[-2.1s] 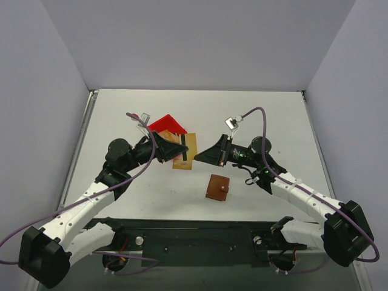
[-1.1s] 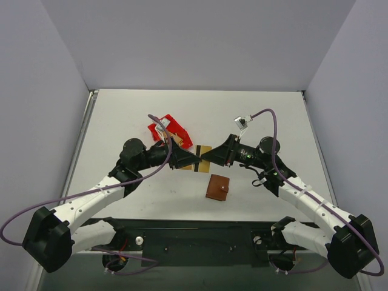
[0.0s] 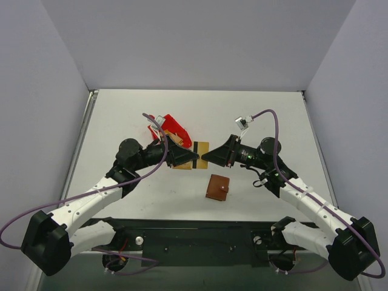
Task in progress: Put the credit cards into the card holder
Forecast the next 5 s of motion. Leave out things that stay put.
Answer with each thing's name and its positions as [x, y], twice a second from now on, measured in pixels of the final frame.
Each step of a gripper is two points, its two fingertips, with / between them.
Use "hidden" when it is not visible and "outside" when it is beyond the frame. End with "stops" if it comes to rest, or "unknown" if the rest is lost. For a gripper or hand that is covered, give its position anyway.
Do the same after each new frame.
gold credit card with black stripe: [201, 155] [201, 156] [219, 153] [219, 167] [219, 179] [221, 182] [223, 183] [227, 183] [231, 185] [235, 188] [236, 189]
robot's left gripper: [199, 155]/[199, 155] [198, 155]/[200, 156] [193, 152]/[200, 153] [201, 170]/[203, 170] [206, 184]/[206, 184] [210, 189]/[210, 189] [212, 190]/[212, 190] stops
robot's right gripper: [202, 156]/[203, 155] [203, 156]/[203, 156] [219, 154]/[219, 154] [221, 173]/[221, 173] [219, 179]/[219, 179] [222, 182]/[222, 182] [223, 183]/[223, 183] [228, 183]/[228, 183] [233, 184]/[233, 184] [236, 188]/[236, 188] [234, 188]/[234, 188]

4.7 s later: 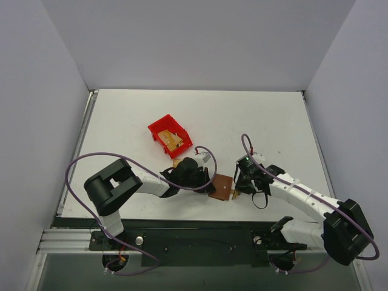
gold credit card with black stripe: [236, 190] [236, 189] [234, 188] [232, 189] [231, 189] [231, 188] [228, 185] [222, 181] [218, 181] [218, 181] [221, 180]
robot's left gripper: [215, 189]/[215, 189] [215, 189]/[215, 189] [215, 189]/[215, 189] [216, 185]/[217, 186] [208, 183]/[208, 183] [208, 186]/[208, 186] [209, 186]/[209, 187] [211, 187]/[211, 187] [212, 188]/[213, 188] [210, 187]/[210, 187] [195, 182]/[195, 182]
robot's right gripper: [237, 189]/[237, 189] [232, 187]/[232, 187] [232, 188]/[232, 188] [231, 190]/[231, 190] [232, 189]/[232, 189] [231, 188]/[231, 188] [228, 184]/[228, 184] [223, 180]/[223, 180] [217, 180]/[217, 180] [216, 181]/[216, 181] [215, 183]/[215, 183]

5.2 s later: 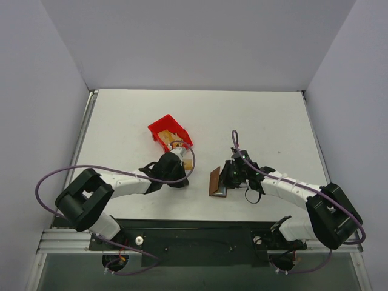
gold credit card with black stripe: [221, 180] [217, 178] [214, 178] [211, 178] [209, 178] [206, 178] [204, 178] [203, 178] [202, 179] stops
brown leather card holder: [218, 184] [213, 182] [210, 182] [207, 181] [206, 181] [208, 181] [204, 180] [203, 178] [199, 178] stops
robot's left gripper: [188, 183]/[188, 183] [191, 170]/[191, 170] [192, 170]/[192, 170] [191, 172]/[191, 172] [192, 186]/[193, 186] [201, 184]/[201, 184] [202, 183]/[203, 183] [197, 180]/[198, 180] [191, 172]/[191, 172] [166, 177]/[166, 177] [187, 175]/[187, 175]
robot's right gripper: [215, 183]/[215, 183] [213, 179]/[213, 179] [211, 178]/[211, 178] [209, 178]/[209, 178] [208, 178]/[208, 178] [206, 177]/[206, 177] [203, 178]/[203, 178] [203, 179]/[203, 179] [201, 180]/[201, 180] stops

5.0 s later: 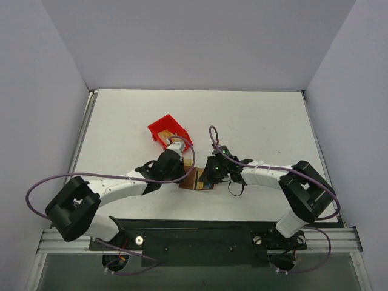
gold credit card with black stripe: [200, 179] [200, 180] [202, 182] [212, 179] [215, 179] [213, 180] [209, 180] [207, 179] [207, 179] [209, 179] [216, 179]
robot's left gripper: [186, 175]/[186, 175] [192, 178]/[192, 178] [195, 177]/[196, 177] [196, 177]/[196, 177] [196, 177]/[197, 177] [197, 177]/[197, 177] [197, 177]/[197, 177] [197, 177]/[197, 177] [202, 178]/[202, 178] stops
robot's right gripper: [200, 180]/[200, 180] [199, 181]/[199, 181] [202, 182]/[202, 182] [214, 176]/[214, 176] [215, 179]/[215, 179] [212, 180]/[212, 180] [208, 180]/[208, 180] [206, 180]/[206, 180] [206, 180]/[206, 180] [207, 180]/[207, 180] [215, 179]/[215, 179]

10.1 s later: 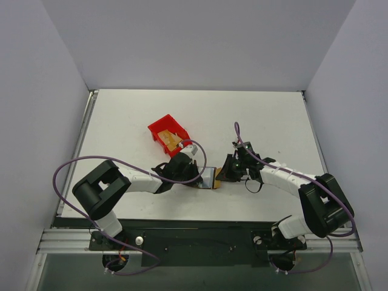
gold credit card with black stripe: [218, 178] [216, 178] [215, 177] [216, 177] [219, 176] [217, 177] [215, 178] [213, 178] [211, 179] stops
robot's right gripper: [216, 178]/[216, 178] [216, 179]/[216, 179] [214, 178]/[214, 178] [215, 177]/[215, 177] [217, 176]/[217, 176] [216, 178]/[216, 178] [215, 178]/[215, 178] [211, 178]/[211, 178] [210, 179]/[210, 179] stops

